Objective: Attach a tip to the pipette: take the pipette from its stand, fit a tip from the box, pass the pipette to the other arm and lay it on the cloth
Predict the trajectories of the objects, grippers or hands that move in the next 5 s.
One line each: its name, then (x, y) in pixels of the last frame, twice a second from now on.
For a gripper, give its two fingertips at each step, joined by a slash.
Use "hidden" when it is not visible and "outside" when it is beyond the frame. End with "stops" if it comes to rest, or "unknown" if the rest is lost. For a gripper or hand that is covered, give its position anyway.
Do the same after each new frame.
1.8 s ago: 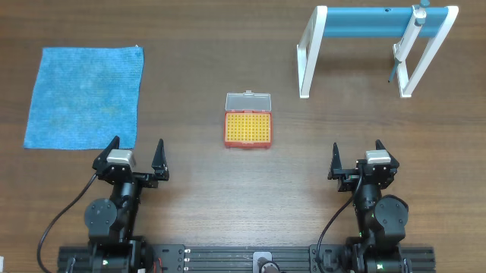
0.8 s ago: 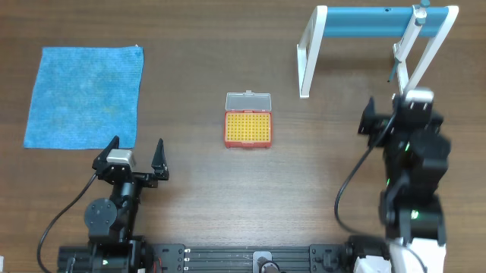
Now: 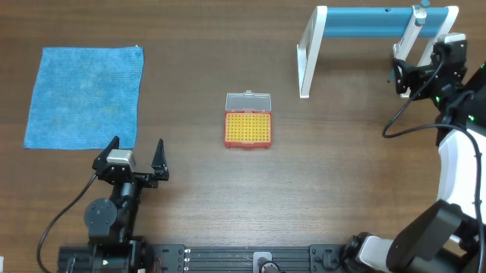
white and blue pipette: (409, 38) (409, 38) (409, 38) (409, 38) (412, 35) (415, 32) (418, 30) (386, 25) (324, 48) (243, 89) (241, 91)
right gripper: (394, 61)/(422, 52) (387, 50)/(418, 41) (394, 46)/(424, 39) (394, 43)/(417, 42) (398, 40)/(418, 40) (402, 38)/(420, 38) (406, 35)/(421, 36) (372, 34)/(388, 33) (311, 60)/(326, 57) (232, 105)/(245, 99) (233, 103)/(245, 98)

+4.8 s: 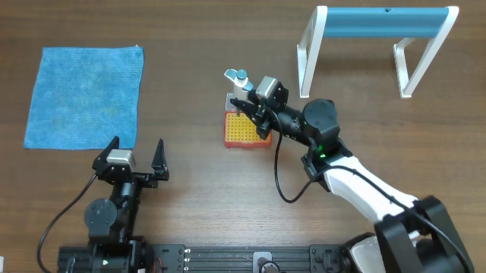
white and blue pipette: (240, 88) (243, 94) (245, 98) (245, 99) (244, 100) stops
right gripper: (231, 101)/(244, 96) (235, 106)/(247, 100) (237, 109)/(249, 103) (238, 111)/(249, 104) (237, 111)/(248, 105) stops

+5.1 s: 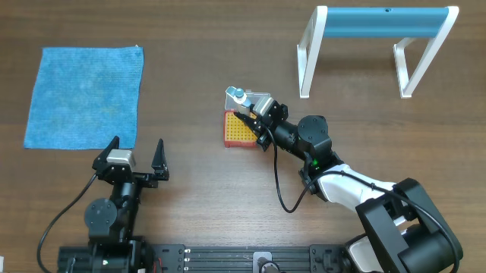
white and blue pipette: (241, 102) (241, 101) (245, 94) (251, 83) (243, 89) (237, 116) (236, 120) (236, 125) (235, 125) (228, 131) (216, 141)
yellow pipette tip: (246, 125) (246, 124) (245, 122) (245, 119) (229, 137) (229, 169) (229, 180) (231, 187) (229, 192) (226, 207) (220, 218)
left gripper: (117, 136)/(161, 139) (117, 136)/(161, 139) (117, 136)/(161, 139) (117, 136)/(161, 139) (117, 136)/(161, 139) (117, 136)/(161, 139) (119, 127)/(146, 136) (134, 120)/(143, 125) (200, 112)/(197, 126) (232, 115)/(230, 140) (237, 116)/(232, 135)
right gripper: (234, 113)/(245, 106) (234, 112)/(246, 106) (237, 104)/(249, 99) (240, 93)/(253, 89) (230, 107)/(241, 99) (226, 132)/(230, 123) (226, 136)/(230, 127) (226, 142)/(229, 133) (226, 142)/(229, 134) (219, 147)/(223, 140) (209, 156)/(213, 148)

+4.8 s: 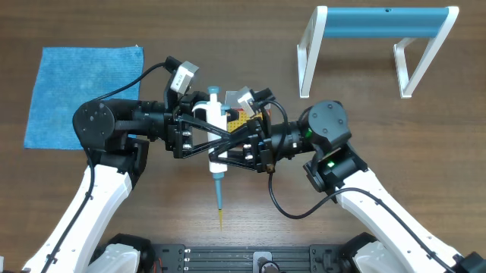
white and blue pipette: (216, 142) (216, 139) (216, 138) (216, 138) (216, 138) (200, 127) (172, 103) (144, 85) (118, 86) (93, 88) (85, 90)
yellow pipette tip: (221, 220) (218, 216) (218, 215) (218, 215) (218, 215) (212, 202) (206, 170) (193, 146) (150, 152) (107, 157) (87, 152)
left gripper: (237, 114)/(232, 137) (236, 119)/(233, 130) (236, 121)/(234, 129) (236, 121)/(234, 129) (236, 121)/(234, 129) (219, 109)/(219, 117) (179, 84)/(181, 86) (140, 63)/(146, 62) (114, 66)/(121, 64) (87, 68)/(97, 67) (80, 73)/(91, 73)
right gripper: (210, 157)/(213, 149) (208, 154)/(212, 146) (208, 154)/(212, 146) (208, 154)/(212, 146) (210, 157)/(214, 132) (231, 152)/(226, 127) (300, 108)/(302, 113) (355, 79)/(367, 105) (353, 111)/(387, 121) (352, 144)/(408, 137) (346, 159)/(401, 150)

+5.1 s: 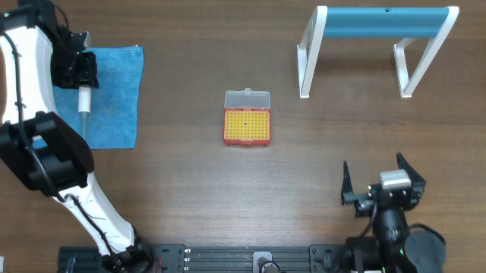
white and blue pipette: (84, 91) (87, 80) (98, 79) (103, 78) (107, 82) (111, 86) (114, 89) (116, 90) (119, 91) stops
yellow pipette tip: (84, 151) (89, 142) (102, 137) (109, 134) (114, 136) (119, 140) (123, 142) (125, 142) stops
left gripper: (80, 74)/(90, 74) (82, 66)/(93, 66) (92, 66)/(102, 65) (96, 66)/(108, 65) (100, 70)/(112, 69) (103, 75)/(115, 74) (104, 78)/(121, 76) (102, 80)/(129, 77) (101, 82)/(136, 77) (82, 48)/(123, 45) (61, 22)/(107, 21)
right gripper: (345, 161)/(399, 152) (332, 138)/(378, 133) stops

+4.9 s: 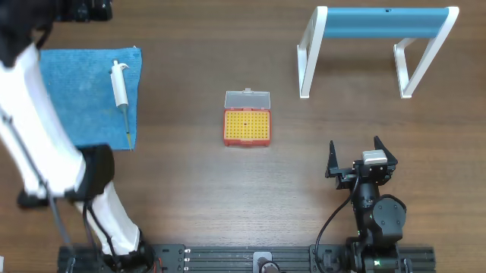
left gripper: (65, 14)/(108, 12) (49, 55)/(105, 54) (34, 96)/(102, 96) (38, 122)/(109, 123) (71, 125)/(131, 125) (98, 128)/(149, 129) (109, 135)/(155, 135) (113, 137)/(158, 137) stops

